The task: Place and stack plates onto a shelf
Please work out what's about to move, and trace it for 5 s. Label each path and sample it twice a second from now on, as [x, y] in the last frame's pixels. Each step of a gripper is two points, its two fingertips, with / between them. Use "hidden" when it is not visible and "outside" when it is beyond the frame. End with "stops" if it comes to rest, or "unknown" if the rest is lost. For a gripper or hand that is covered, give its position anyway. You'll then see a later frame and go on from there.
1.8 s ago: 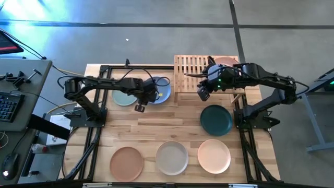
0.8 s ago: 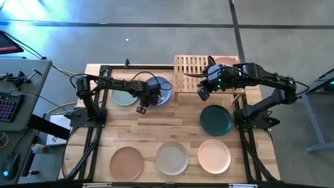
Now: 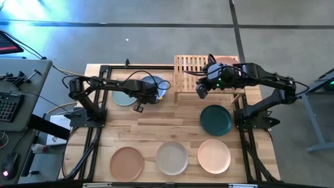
robot's left gripper: [146, 100]/[146, 100] [144, 98]/[144, 98] [141, 104]/[141, 104] [141, 100]/[141, 100] [141, 100]/[141, 100] [141, 98]/[141, 98] [141, 97]/[141, 97] [141, 97]/[141, 97] [141, 97]/[141, 97] [143, 97]/[143, 97] [144, 99]/[143, 100]
robot's right gripper: [196, 83]/[198, 81] [190, 83]/[191, 81] [178, 91]/[180, 89] [174, 92]/[176, 90] [172, 87]/[173, 85] [172, 82]/[174, 80] [172, 82]/[174, 81] [172, 82]/[174, 80] [171, 84]/[172, 83] stops

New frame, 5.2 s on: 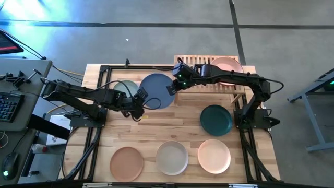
blue plate: [158, 91] [165, 89] [182, 76] [205, 66] [217, 65] [226, 66] [228, 66] [227, 68] stops
robot's left gripper: [145, 100]/[143, 102] [144, 95]/[143, 98] [141, 85]/[140, 88] [138, 78]/[138, 82] [137, 76]/[138, 79] stops
robot's right gripper: [173, 85]/[173, 85] [179, 83]/[179, 83] [198, 69]/[198, 69] [224, 59]/[224, 59] [235, 66]/[235, 66] [243, 71]/[243, 71] [241, 74]/[241, 74] stops

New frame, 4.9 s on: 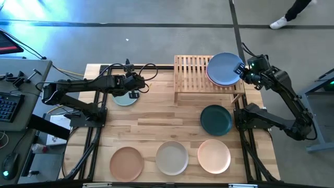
robot's right gripper: [240, 75]/[240, 75] [239, 75]/[239, 75] [238, 77]/[238, 77] [238, 74]/[240, 76] [237, 75]/[239, 77] [240, 64]/[242, 65] [237, 65]/[238, 65] [241, 58]/[240, 58] [242, 44]/[240, 43] [207, 57]/[206, 56] [189, 95]/[189, 94]

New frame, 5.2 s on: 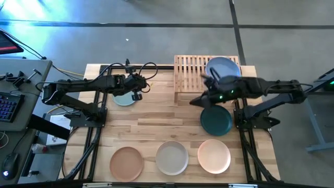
dark teal plate: [216, 120] [216, 120] [216, 120] [216, 120] [216, 120] [216, 120] [217, 120] [220, 124] [217, 122] [209, 115] [202, 107]
robot's right gripper: [190, 104]/[191, 103] [191, 126]/[192, 124] [198, 131]/[200, 130] [201, 130]/[203, 129] [202, 130]/[204, 128] [203, 130]/[205, 128] [206, 130]/[206, 130] [207, 132]/[207, 132] [206, 129]/[206, 129] [196, 126]/[196, 126] [196, 121]/[196, 121]

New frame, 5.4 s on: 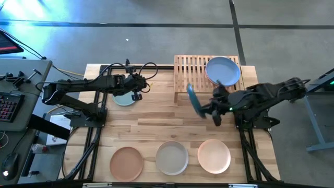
dark teal plate: [196, 101] [214, 74] [225, 63] [225, 67] [223, 70] stops
robot's left gripper: [141, 78]/[142, 82] [142, 77]/[143, 81] [142, 77]/[143, 81] [142, 77]/[143, 81] [142, 77]/[143, 81] [142, 77]/[143, 81] [142, 77]/[143, 81] [142, 77]/[144, 81] [142, 77]/[144, 80] [142, 77]/[144, 80] [133, 85]/[136, 87]
robot's right gripper: [200, 109]/[200, 109] [213, 82]/[213, 82] [221, 77]/[221, 77] [220, 79]/[220, 79] [219, 81]/[219, 81] [219, 81]/[220, 80] [218, 80]/[220, 77] [220, 79]/[222, 76] [217, 82]/[219, 79] [218, 81]/[220, 78] [220, 80]/[222, 77]

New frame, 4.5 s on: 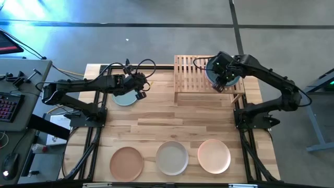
pale green plate: [125, 95] [125, 95] [125, 95] [125, 95] [125, 95] [125, 94] [127, 93] [137, 78] [152, 70] [169, 64] [180, 61]
robot's left gripper: [142, 77]/[144, 80] [133, 85]/[136, 87] [132, 96]/[134, 98] [132, 101]/[135, 103] [133, 103]/[135, 105] [133, 104]/[134, 104] [135, 104]/[135, 104] [137, 91]/[137, 91] [147, 78]/[147, 78] [163, 72]/[163, 72] [167, 72]/[167, 72]
robot's right gripper: [218, 81]/[220, 78] [220, 80]/[222, 77] [219, 79]/[221, 76] [219, 79]/[222, 76] [219, 79]/[222, 76] [219, 79]/[222, 76] [219, 79]/[222, 76] [216, 77]/[218, 74] [214, 51]/[217, 49] [215, 54]/[218, 52] [206, 54]/[209, 52]

